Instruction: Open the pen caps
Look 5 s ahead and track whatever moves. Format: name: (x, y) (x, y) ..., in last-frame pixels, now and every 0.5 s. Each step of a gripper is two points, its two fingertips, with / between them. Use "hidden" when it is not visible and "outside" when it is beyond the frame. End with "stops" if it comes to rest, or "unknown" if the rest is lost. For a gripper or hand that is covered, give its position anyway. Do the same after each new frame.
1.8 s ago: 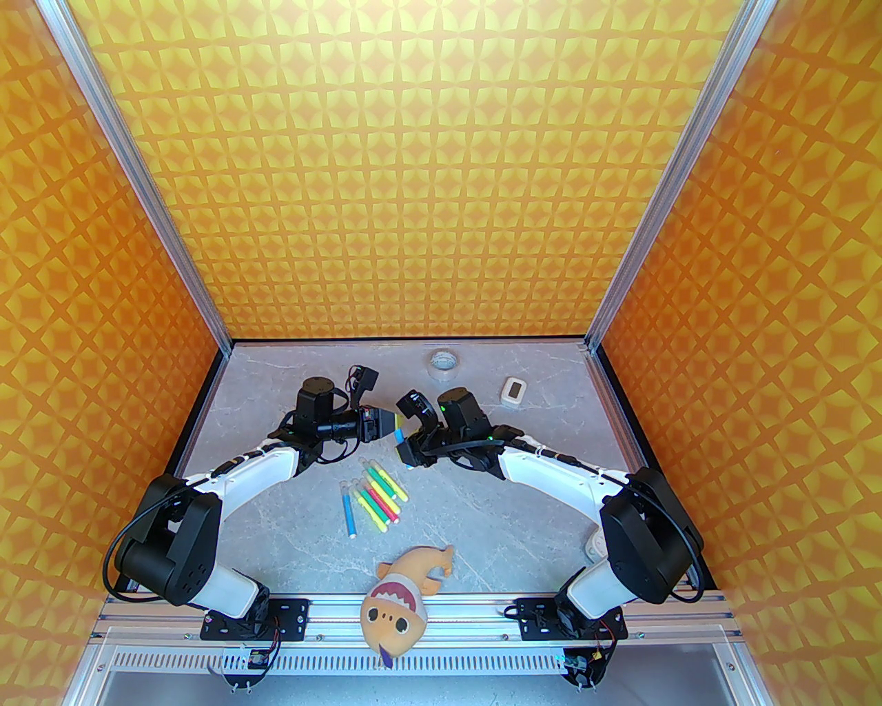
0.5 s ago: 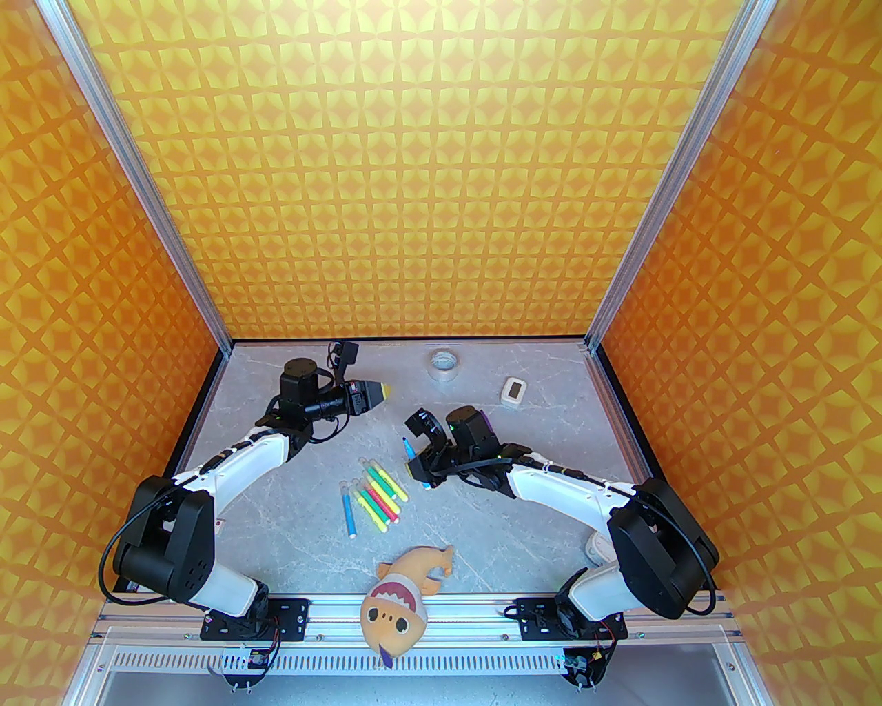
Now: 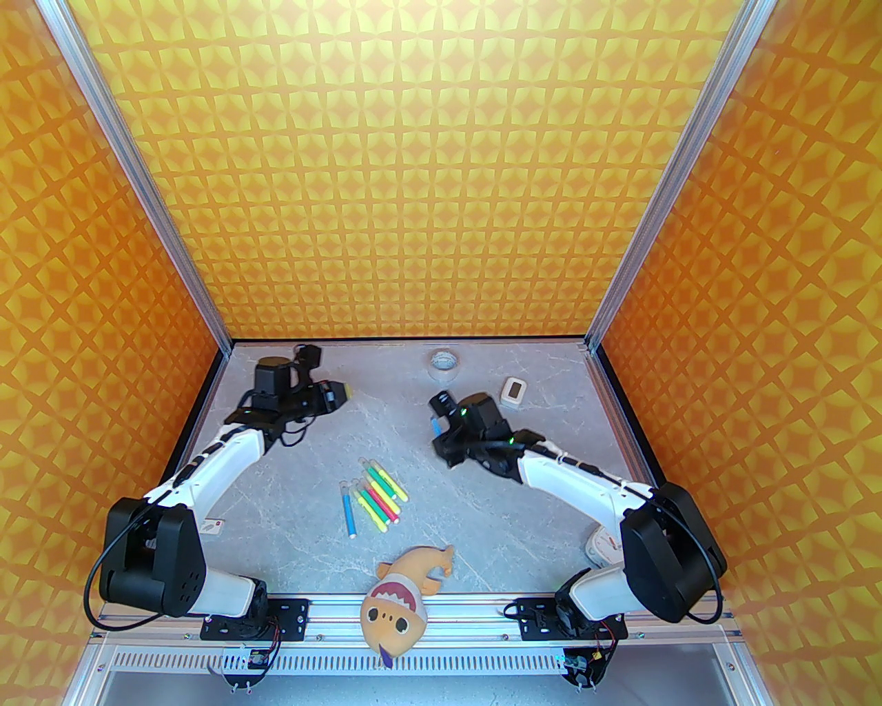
blue pen: (444, 440) (467, 433) (490, 427) (504, 421) (502, 423) (500, 425) (500, 426) (500, 426) hidden hidden hidden
left gripper: (351, 392)/(350, 396) (320, 403)/(318, 406) (289, 414)/(285, 416) (269, 419)/(265, 421) (270, 421)/(266, 422) (274, 422)/(260, 430) (276, 421)/(260, 431) (283, 421)/(269, 432) (300, 421)/(289, 432) (316, 422)/(309, 432) (326, 426)/(323, 436)
right gripper: (440, 448)/(445, 445) (463, 439)/(469, 436) (486, 429)/(493, 426) (500, 421)/(507, 418) (498, 425)/(504, 422) (496, 426)/(504, 423) (494, 427)/(506, 423) (484, 431)/(497, 427) (459, 441)/(471, 436) (435, 451)/(445, 444) (411, 464)/(421, 456)

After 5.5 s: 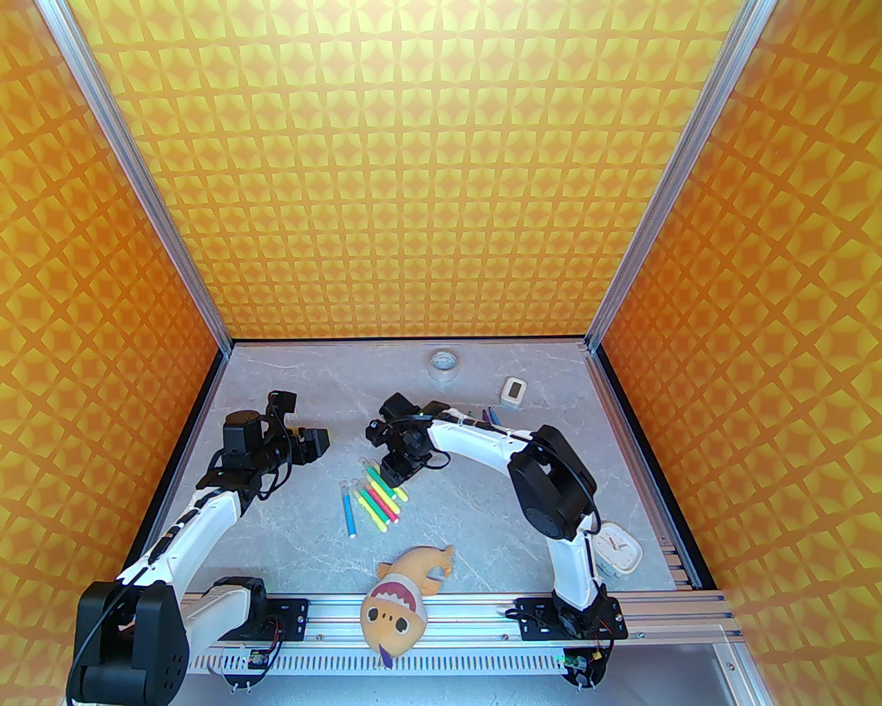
yellow pen: (390, 481) (390, 481) (391, 481) (393, 480) (393, 479) (394, 478) (396, 475) (404, 459) (408, 445) (400, 442) (395, 442)
clear pen cap: (372, 463) (372, 463) (373, 462) (375, 461) hidden hidden hidden hidden (394, 420) (387, 417) (385, 417)
left gripper: (329, 436)/(327, 445) (329, 436)/(327, 445) (329, 436)/(327, 445) (329, 436)/(327, 445) (329, 436)/(327, 445) (329, 436)/(327, 445) (329, 436)/(327, 445) (347, 435)/(345, 445) (368, 433)/(365, 444) (382, 426)/(380, 437) (389, 420)/(386, 431)
right gripper: (386, 481)/(397, 473) (384, 490)/(395, 481) (384, 486)/(397, 477) (386, 485)/(398, 477) (387, 483)/(397, 476) (388, 481)/(395, 475) (390, 477)/(396, 473) (400, 463)/(405, 460) (406, 451)/(412, 448) (399, 449)/(405, 446) (395, 449)/(401, 446)

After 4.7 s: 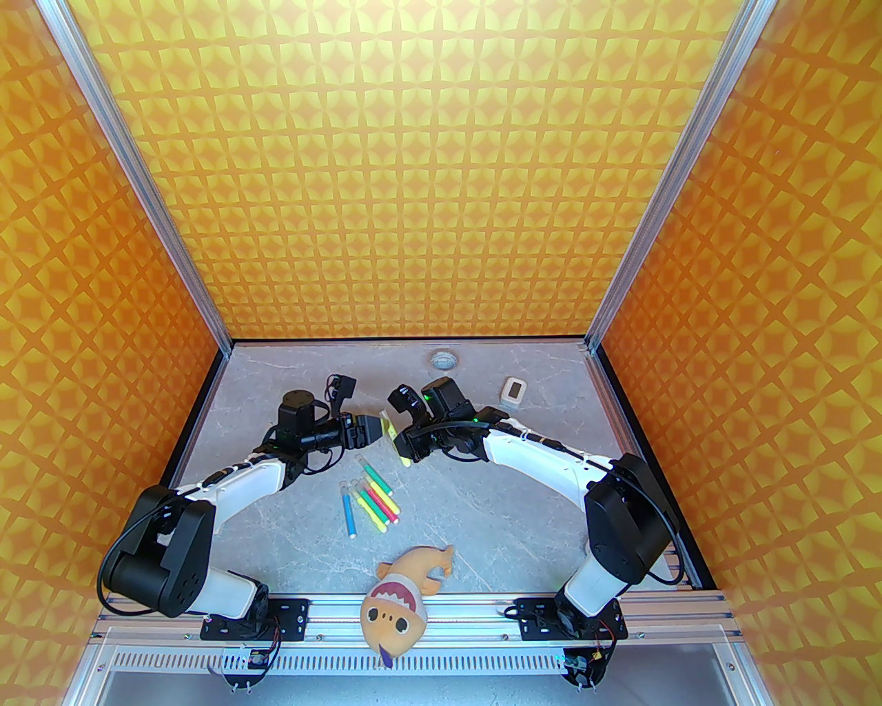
yellow pen: (397, 441) (395, 442) (394, 444) (398, 441) (401, 443) (412, 455) (428, 453) (444, 437) (455, 432) (460, 432) (463, 433)
clear pen cap: (384, 416) (386, 418) (385, 419) (386, 417) (387, 416) (382, 400) (364, 385) hidden hidden hidden hidden
left gripper: (387, 423)/(384, 434) (389, 419)/(387, 430) (389, 419)/(387, 425) (390, 415)/(389, 420) (391, 415)/(390, 419) (386, 399)/(385, 403) (364, 386)/(362, 389) (333, 401)/(329, 403) (321, 402)/(317, 403) (312, 404)/(308, 406) (308, 406)/(304, 408)
right gripper: (397, 448)/(402, 445) (395, 449)/(400, 446) (394, 451)/(400, 448) (395, 451)/(401, 448) (398, 451)/(404, 448) (410, 466)/(416, 463) (425, 462)/(431, 459) (440, 443)/(447, 440) (451, 437)/(458, 434) (457, 436)/(464, 433) (459, 437)/(466, 434)

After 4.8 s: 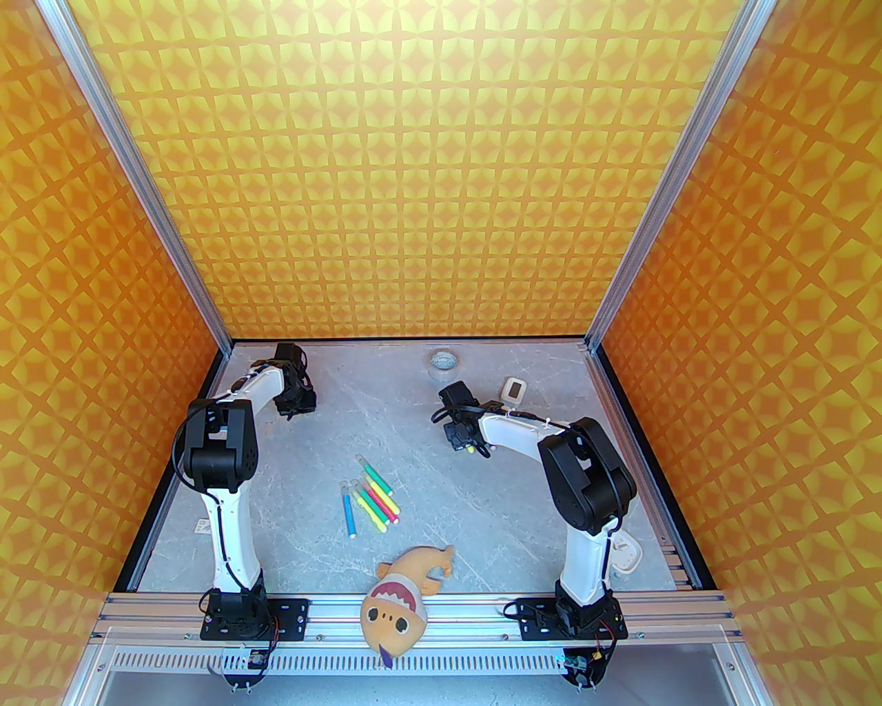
left gripper: (307, 408)/(303, 410) (311, 403)/(304, 406) (314, 397)/(305, 402) (317, 392)/(306, 399) (321, 408)/(314, 416) (325, 425)/(321, 434) (326, 429)/(322, 439) stops
right gripper: (459, 437)/(466, 434) (458, 438)/(467, 435) (457, 439)/(469, 435) (456, 440)/(470, 436) (450, 441)/(464, 436) (444, 441)/(458, 437) (417, 455)/(429, 449) (390, 469)/(401, 462) (373, 477)/(385, 469) stops

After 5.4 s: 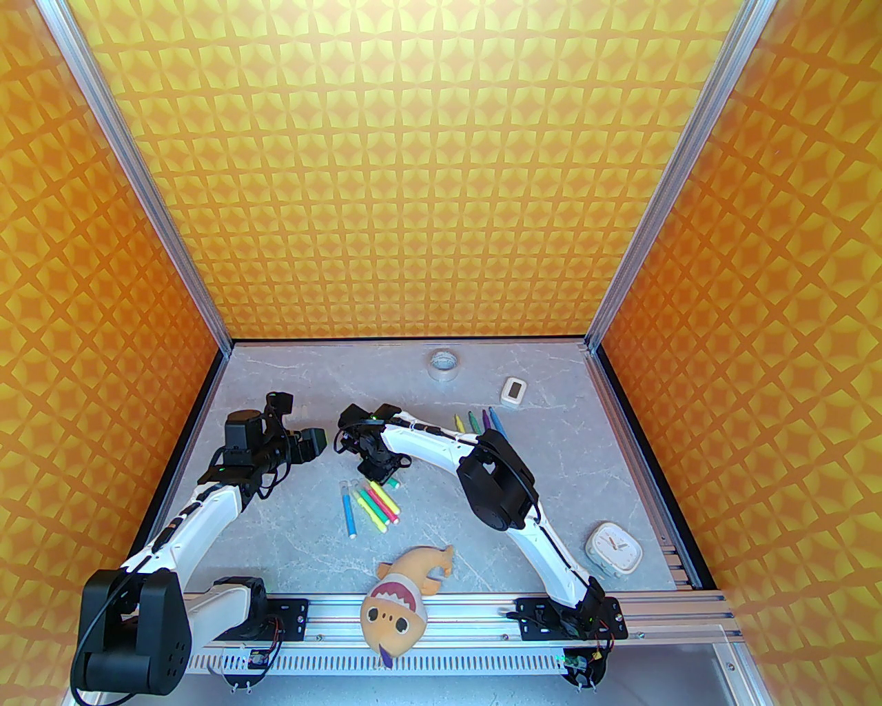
green pen: (383, 472) (390, 462) (389, 453) (388, 445) (387, 440) (387, 441) (388, 441) (389, 440) (389, 441) (389, 440) (398, 438)
left gripper: (327, 436)/(324, 445) (328, 433)/(325, 443) (345, 427)/(343, 437) (363, 420)/(360, 431) (377, 415)/(374, 426) (382, 412)/(380, 421) (382, 412)/(380, 417) (382, 411)/(380, 415) stops
right gripper: (376, 472)/(382, 467) (384, 463)/(390, 459) (386, 457)/(391, 453) (387, 451)/(392, 448) (387, 447)/(393, 445) (387, 448)/(393, 445) (387, 448)/(393, 445) (387, 448)/(393, 445) (384, 445)/(390, 443) (384, 444)/(390, 441) (394, 445)/(400, 441)

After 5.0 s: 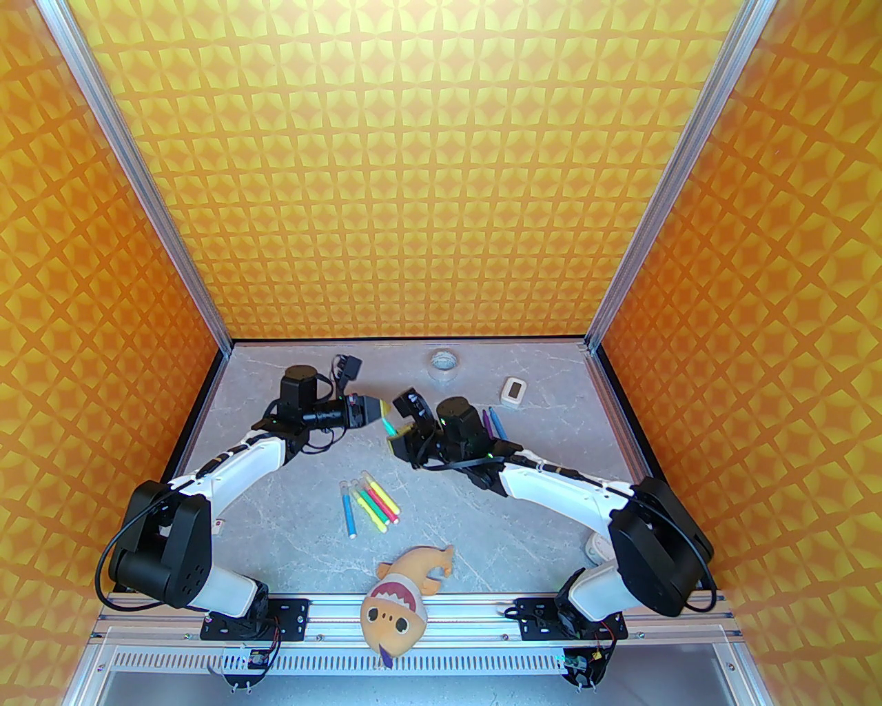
green pen: (398, 438) (414, 438) (430, 437) (443, 436) (448, 436) (451, 437) (451, 437) (451, 438) (452, 438) hidden hidden
clear pen cap: (383, 410) hidden hidden hidden hidden hidden hidden (313, 411) hidden hidden (313, 411)
left gripper: (387, 407)/(386, 411) (367, 402)/(365, 405) (347, 398)/(344, 400) (329, 396)/(325, 397) (323, 403)/(318, 404) (318, 408)/(314, 410) (320, 408)/(313, 410) (325, 400)/(312, 404) (329, 401)/(321, 409) (333, 416)/(327, 425) (333, 433)/(329, 443)
right gripper: (394, 445)/(400, 441) (409, 443)/(414, 439) (424, 441)/(429, 437) (437, 440)/(443, 436) (444, 440)/(450, 437) (446, 441)/(453, 438) (446, 442)/(454, 438) (444, 443)/(456, 438) (440, 443)/(453, 438) (421, 455)/(433, 450) (392, 477)/(403, 469)

